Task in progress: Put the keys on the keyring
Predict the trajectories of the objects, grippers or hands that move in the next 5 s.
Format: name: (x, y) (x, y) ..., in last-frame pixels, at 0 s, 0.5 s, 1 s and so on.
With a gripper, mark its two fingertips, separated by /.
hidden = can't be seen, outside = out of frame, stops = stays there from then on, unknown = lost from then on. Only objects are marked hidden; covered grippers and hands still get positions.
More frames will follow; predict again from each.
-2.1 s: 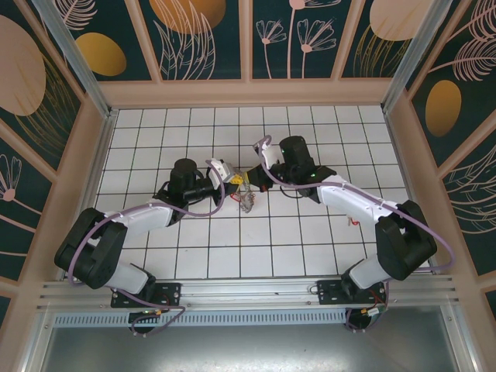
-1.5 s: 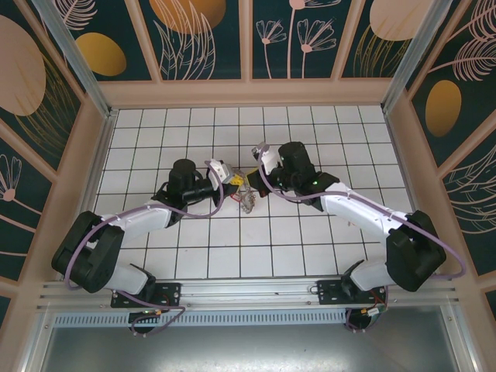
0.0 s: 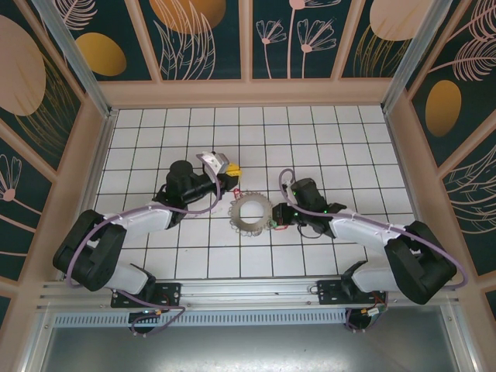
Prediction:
metal keyring disc with tagged keys: (251, 213) (251, 217) (251, 217) (250, 218) (250, 218) (251, 215) (253, 208) (252, 213) (251, 218) (248, 221) (255, 199)
robot's left gripper: (238, 168)/(241, 172) (204, 163)/(221, 165) (212, 193)/(228, 190) (224, 208)/(236, 204) (228, 210)/(238, 206) (227, 209)/(239, 205) (219, 197)/(233, 192) (224, 202)/(237, 197) (228, 207)/(239, 202) (231, 207)/(241, 203) (221, 188)/(235, 183)
robot's right gripper: (273, 213)/(274, 213) (281, 212)/(290, 214) (275, 206)/(282, 207) (270, 210)/(277, 211) (266, 211)/(271, 212) (267, 210)/(267, 210) (273, 198)/(273, 198) (271, 208)/(272, 208) (266, 210)/(270, 211) (263, 212)/(264, 212) (271, 193)/(272, 194)

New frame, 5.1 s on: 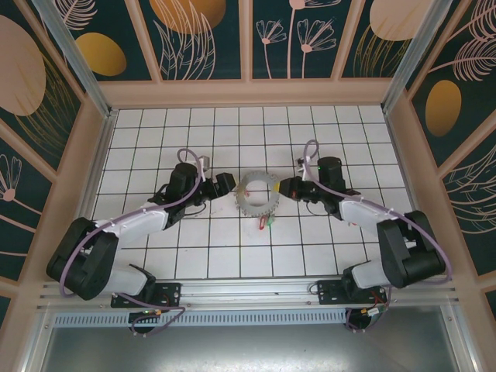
metal keyring disc with tagged keys: (257, 194) (262, 172) (262, 160) (262, 156) (261, 149) (261, 146) (261, 144) stops
robot's left gripper: (220, 185)/(235, 180) (233, 176)/(242, 169) (245, 166)/(249, 161) (249, 155)/(249, 154) (248, 148)/(248, 148) (248, 142)/(249, 142) stops
robot's right gripper: (275, 187)/(276, 187) (283, 167)/(283, 167) (282, 161)/(282, 161) (281, 157)/(281, 157) (293, 154)/(297, 155) (296, 159)/(304, 155) (275, 177)/(277, 175) (275, 170)/(278, 168) (272, 170)/(276, 167) (266, 177)/(274, 168) (271, 184)/(286, 170)

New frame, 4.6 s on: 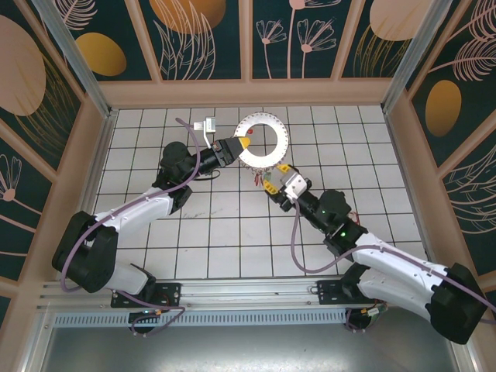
robot's right gripper: (266, 179)/(277, 167) (270, 186)/(284, 172) (270, 179)/(274, 175) (275, 171)/(277, 169) (271, 172)/(275, 167) (270, 171)/(275, 167) (271, 169)/(275, 165) (273, 165)/(277, 162) stops

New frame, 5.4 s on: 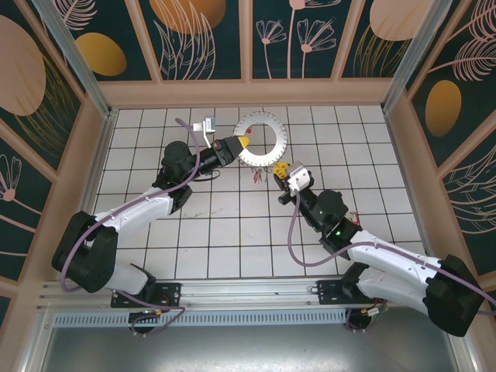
metal keyring disc with tagged keys: (260, 139) (260, 139) (260, 139) (260, 139) (258, 139) (258, 138) (253, 149) (251, 171) (257, 188) (254, 191) (257, 193)
robot's left gripper: (247, 139)/(247, 139) (247, 141)/(247, 140) (248, 141)/(249, 140) (247, 139)/(247, 139) (246, 139)/(247, 139) (245, 138)/(246, 138) (242, 149)/(245, 146) (229, 178)/(236, 173) (216, 186)/(225, 182) (224, 182)/(233, 185) (235, 181)/(244, 190)
robot's right gripper: (276, 165)/(276, 165) (276, 165)/(276, 165) (276, 164)/(276, 164) (275, 162)/(275, 162) (274, 163)/(274, 163) (275, 162)/(275, 162) (272, 164)/(272, 164) (268, 177)/(268, 177) (266, 186)/(266, 186) (266, 196)/(266, 196) (263, 186)/(263, 185)

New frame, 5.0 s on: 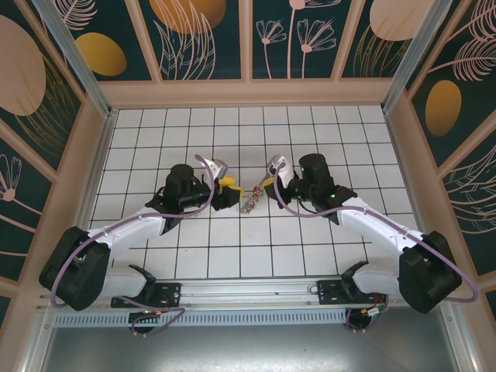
metal keyring disc with tagged keys: (257, 193) (252, 203) (249, 204) (242, 206) (242, 205) (245, 203) stops
robot's left gripper: (235, 181)/(244, 190) (238, 180)/(243, 189) (248, 187)/(249, 192) (245, 191)/(246, 197) (245, 195)/(247, 202) (247, 196)/(248, 206) (248, 196)/(250, 206) (249, 198)/(250, 205) (251, 200)/(251, 203) (247, 195)/(249, 206) (249, 196)/(251, 206)
robot's right gripper: (263, 185)/(263, 185) (258, 195)/(258, 195) (259, 195)/(259, 195) (257, 205)/(257, 205) (256, 200)/(256, 200) (255, 196)/(255, 196) stops

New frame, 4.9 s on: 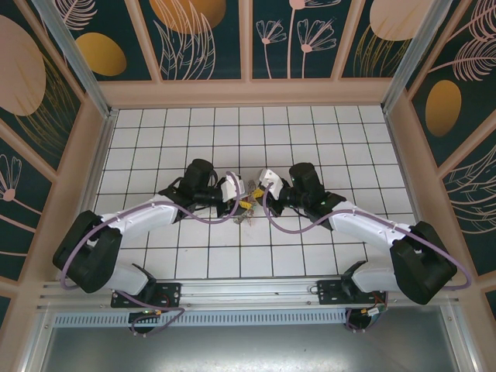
metal keyring disc with tagged keys: (247, 202) (247, 198) (248, 196) (250, 198) (250, 201) (250, 204) (251, 204) (251, 205) (254, 204) stops
robot's left gripper: (249, 195)/(250, 205) (250, 196)/(251, 202) (249, 200)/(249, 203) (252, 206)/(252, 213) (246, 189)/(248, 198) (251, 192)/(252, 201) (252, 194)/(252, 202) (254, 194)/(254, 201) (255, 198)/(255, 199) stops

